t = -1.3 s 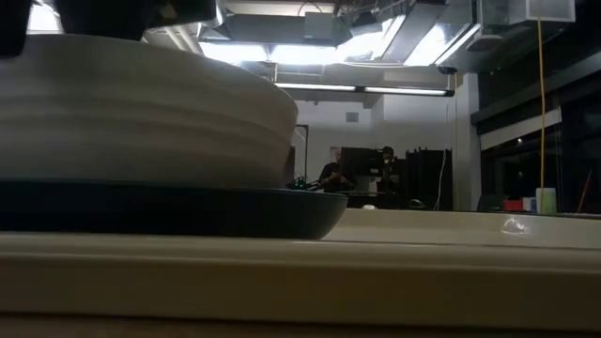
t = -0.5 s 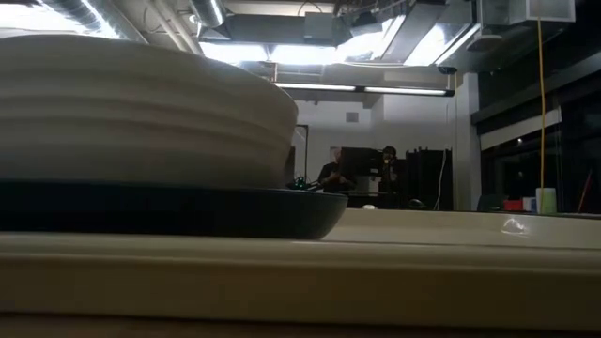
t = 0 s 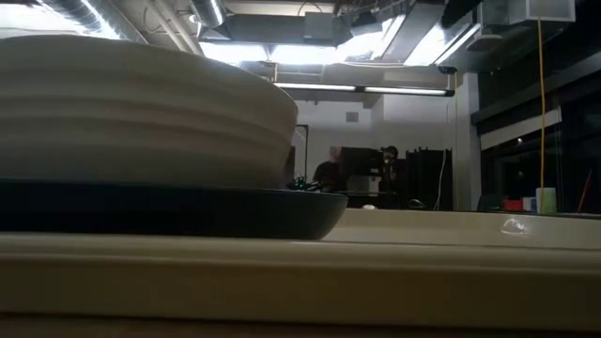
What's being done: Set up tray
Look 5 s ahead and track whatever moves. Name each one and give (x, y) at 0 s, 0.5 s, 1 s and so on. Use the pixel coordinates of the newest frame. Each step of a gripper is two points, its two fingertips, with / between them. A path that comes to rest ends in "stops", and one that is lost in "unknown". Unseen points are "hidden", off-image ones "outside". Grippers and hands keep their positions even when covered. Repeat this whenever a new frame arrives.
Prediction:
teal cloth napkin: hidden hidden hidden hidden hidden hidden hidden hidden (476, 196) (450, 130) (441, 50)
right gripper: (441, 25)/(451, 23) (453, 77)/(466, 74) (465, 129)/(482, 124) (476, 182)/(495, 177) (480, 218)/(498, 216) (482, 224)/(495, 224) (486, 222)/(493, 221) (488, 212)/(496, 212) (477, 174)/(485, 173) (458, 79)/(466, 78) (458, 8)/(466, 7)

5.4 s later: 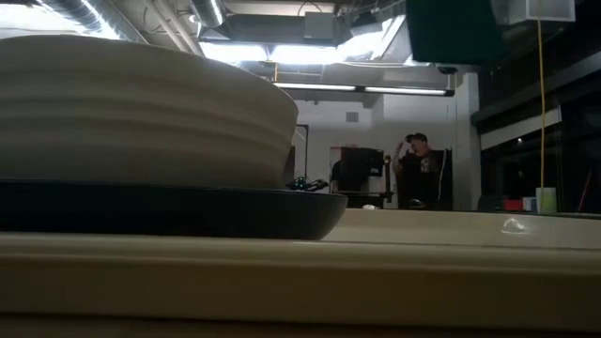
teal cloth napkin: (453, 23) (449, 12) (460, 12) (527, 52) (549, 95) (547, 118) (539, 131) (526, 146) (521, 180) (507, 196) (494, 212)
right gripper: outside outside outside outside outside outside outside (569, 45)/(580, 43) (533, 130)/(545, 128) (517, 157)/(528, 156) (501, 184)/(512, 184)

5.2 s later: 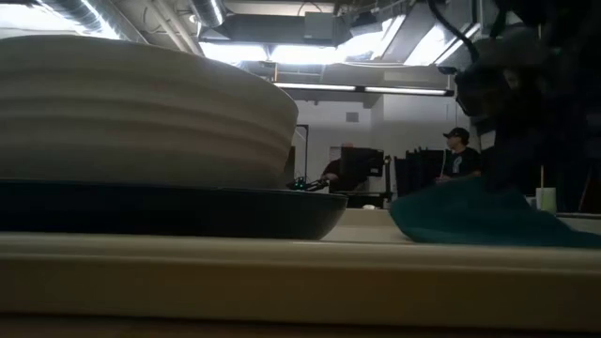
teal cloth napkin: (488, 218) (490, 222) (491, 225) (492, 228) stops
left gripper: outside outside outside outside outside outside outside (284, 28)/(304, 14) (322, 108)/(336, 97) (328, 173)/(342, 166) (323, 210)/(339, 207)
right gripper: (494, 195)/(505, 195) (498, 206)/(509, 205) (494, 208)/(513, 207) (491, 210)/(517, 210) (475, 174)/(508, 174) (423, 23)/(458, 19) outside outside outside outside outside

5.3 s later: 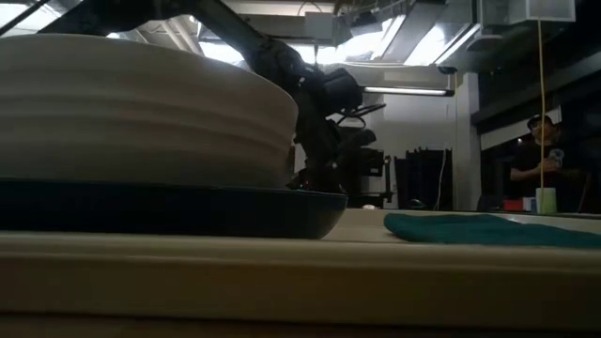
left gripper: (321, 216)/(338, 213) (314, 218)/(329, 216) (312, 220)/(323, 218) (313, 220)/(319, 219) (313, 220)/(319, 219) (318, 215)/(324, 214) (331, 176)/(338, 175) (347, 116)/(354, 114) (363, 56)/(371, 53) outside outside

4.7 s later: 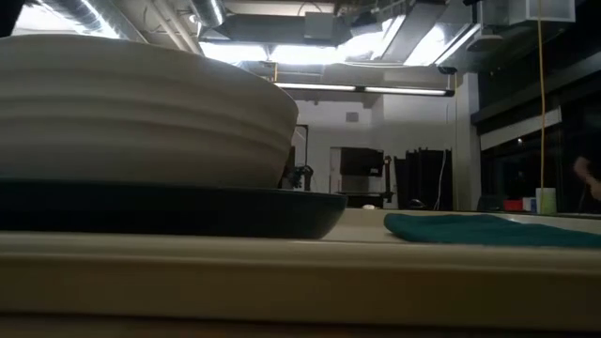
white-handled table knife: hidden hidden hidden (552, 102) (541, 159) (543, 205) (540, 220) (542, 217) (543, 218) (542, 224) (541, 231)
left gripper: outside outside outside (578, 85)/(586, 81) (575, 148)/(585, 142) (584, 196)/(593, 190) (590, 230)/(598, 223) (590, 228)/(599, 223) (590, 228)/(599, 222) outside outside

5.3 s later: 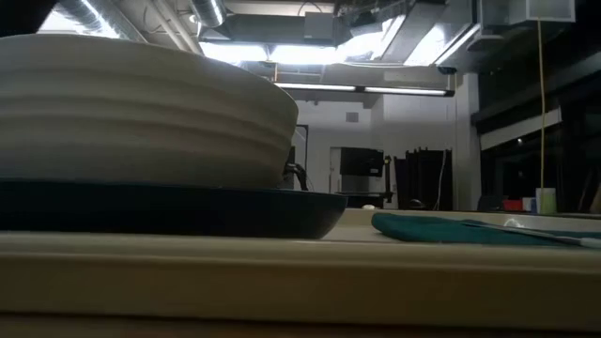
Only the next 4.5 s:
left gripper: outside outside outside outside outside outside (150, 47)/(162, 41) (193, 82)/(211, 75) (208, 111)/(228, 105) (211, 136)/(233, 130)
right gripper: outside outside outside outside (331, 27)/(341, 31) (292, 23)/(302, 26) (301, 26)/(312, 29) (343, 59)/(354, 63) (357, 126)/(369, 130) (355, 169)/(370, 171)

